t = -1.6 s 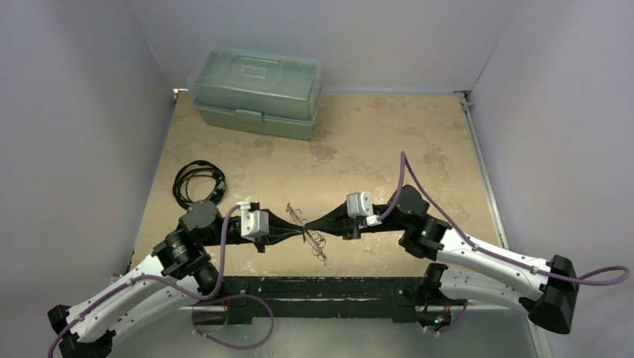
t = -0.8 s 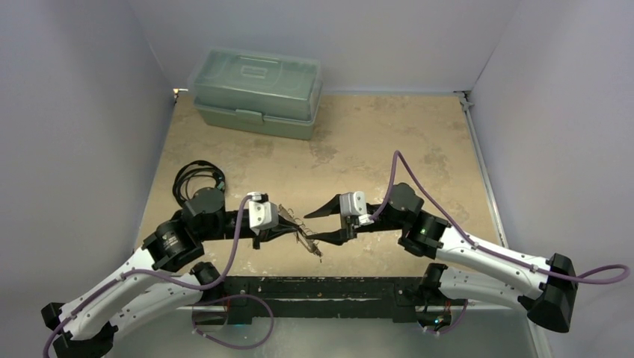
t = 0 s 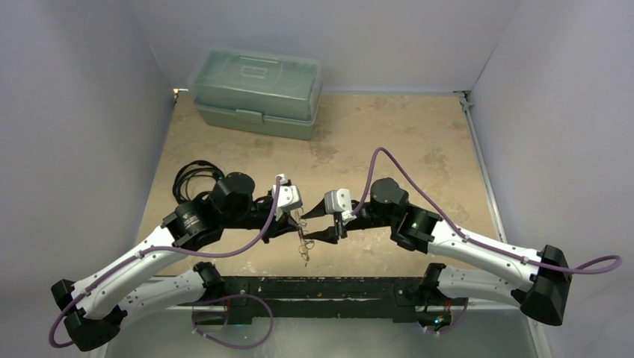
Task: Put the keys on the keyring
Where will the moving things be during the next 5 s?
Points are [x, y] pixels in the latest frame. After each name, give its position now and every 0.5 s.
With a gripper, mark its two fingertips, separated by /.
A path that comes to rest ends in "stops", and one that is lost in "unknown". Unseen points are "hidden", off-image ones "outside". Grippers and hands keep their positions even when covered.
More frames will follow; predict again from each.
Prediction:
robot's left gripper: [299, 226]/[299, 228] [299, 228]/[300, 229] [299, 228]/[299, 230] [295, 220]/[298, 235] [292, 214]/[296, 238] [300, 225]/[301, 236] [304, 233]/[304, 235] [305, 234]/[305, 235] [305, 227]/[306, 241] [306, 230]/[306, 236] [304, 232]/[304, 234]
robot's right gripper: [302, 236]/[300, 218] [301, 234]/[300, 221] [300, 228]/[299, 224] [299, 226]/[299, 226] [303, 226]/[303, 226] [305, 230]/[305, 230] [305, 231]/[305, 231] [308, 231]/[308, 231] [307, 233]/[307, 233] [305, 233]/[305, 233] [303, 230]/[303, 230]

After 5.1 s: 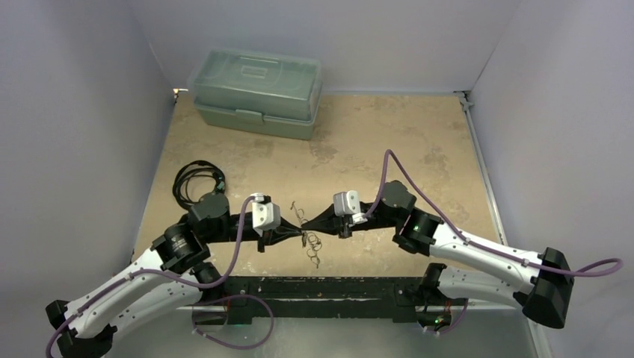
small black-headed key: [304, 237] [297, 237] [295, 235] [298, 233] [302, 230] [305, 227] [306, 223] [306, 223] [306, 223] [304, 221] [301, 219]
robot's left gripper: [302, 230]/[302, 232] [295, 227]/[295, 229] [293, 224]/[293, 229] [286, 208]/[292, 228] [291, 207]/[298, 228] [296, 209]/[302, 230] [299, 212]/[304, 235] [303, 214]/[307, 233] [304, 213]/[307, 226] [303, 220]/[304, 221] [298, 219]/[298, 221]
robot's right gripper: [301, 227]/[301, 227] [297, 225]/[297, 225] [295, 226]/[295, 226] [303, 225]/[303, 225] [306, 222]/[306, 222] [308, 219]/[308, 219] stops

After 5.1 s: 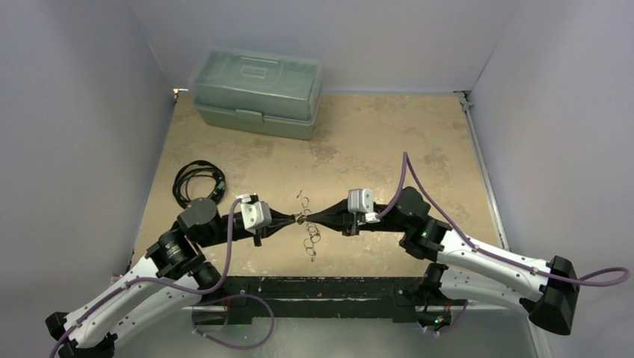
metal keyring plate with small rings: [308, 226] [304, 226] [300, 226] [303, 226] [299, 226] [293, 225] [291, 221] [291, 221] [292, 221] [298, 224] [315, 227]
robot's left gripper: [295, 217]/[296, 219] [291, 219]/[291, 220] [291, 219]/[291, 220] [293, 218]/[293, 219] [310, 209]/[311, 210] [315, 201]/[316, 203] [248, 181]/[274, 191] [263, 198]/[283, 202] [292, 217]/[305, 221] [307, 217]/[318, 221] [338, 221]/[349, 226]
robot's right gripper: [306, 217]/[306, 217] [304, 218]/[304, 218] [304, 219]/[304, 217] [304, 222]/[306, 206] [327, 191]/[337, 174] [344, 175]/[361, 161] [303, 171]/[322, 156] [298, 194]/[319, 189] [336, 181]/[359, 182] [340, 185]/[363, 185] [350, 178]/[374, 178]

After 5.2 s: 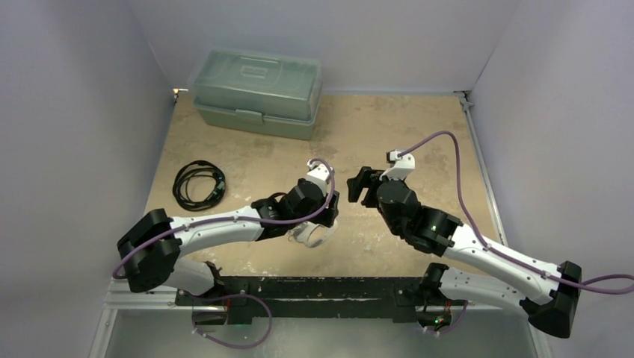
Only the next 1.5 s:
robot's left gripper: [317, 203]/[336, 212] [285, 202]/[311, 213] [226, 185]/[261, 189] [228, 187]/[263, 192]
robot's right gripper: [349, 179]/[373, 180] [338, 184]/[362, 180] [368, 171]/[394, 168] [356, 175]/[384, 172]

